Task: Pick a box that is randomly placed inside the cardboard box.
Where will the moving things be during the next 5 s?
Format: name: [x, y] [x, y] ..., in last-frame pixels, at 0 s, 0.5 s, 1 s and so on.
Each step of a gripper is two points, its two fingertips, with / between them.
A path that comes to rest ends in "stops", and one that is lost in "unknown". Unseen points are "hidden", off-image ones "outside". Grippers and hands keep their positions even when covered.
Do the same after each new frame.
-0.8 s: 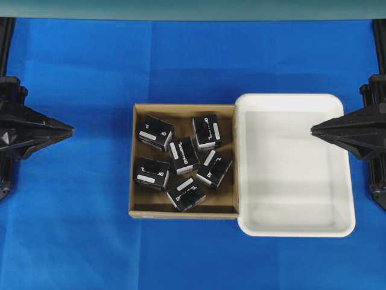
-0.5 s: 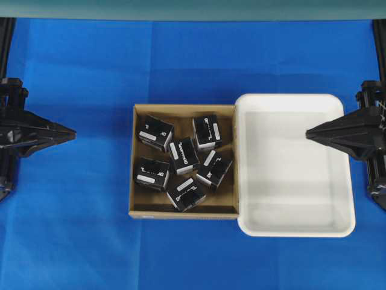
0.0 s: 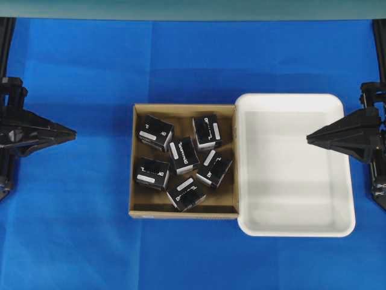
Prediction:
robot's left gripper: [62, 126]/[62, 126] [62, 126]/[62, 126] [65, 128]/[65, 128] [65, 128]/[65, 129] [65, 129]/[65, 129] [64, 130]/[64, 130] [62, 135]/[62, 135] [63, 136]/[63, 136] stops
robot's right gripper: [314, 142]/[314, 141] [314, 142]/[314, 142] [301, 147]/[301, 147] [272, 150]/[272, 150] [229, 152]/[229, 151] [192, 143]/[190, 138] [186, 151]/[174, 110] [183, 156]/[174, 118] [188, 162]/[177, 125] [187, 172]/[176, 136] [184, 173]/[173, 138]

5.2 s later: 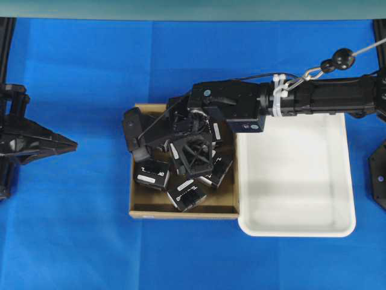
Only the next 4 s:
small black box with white label: [184, 155] [185, 153] [189, 144] [222, 111] [252, 104] [271, 116] [263, 119] stops
robot's right gripper: [185, 173]/[174, 138] [184, 170]/[176, 140] [186, 161]/[180, 135] [210, 119]/[205, 88] [258, 116]/[255, 87] [266, 134]/[265, 108] [256, 134]/[256, 109] [259, 140]/[259, 107] [250, 123]/[252, 85]

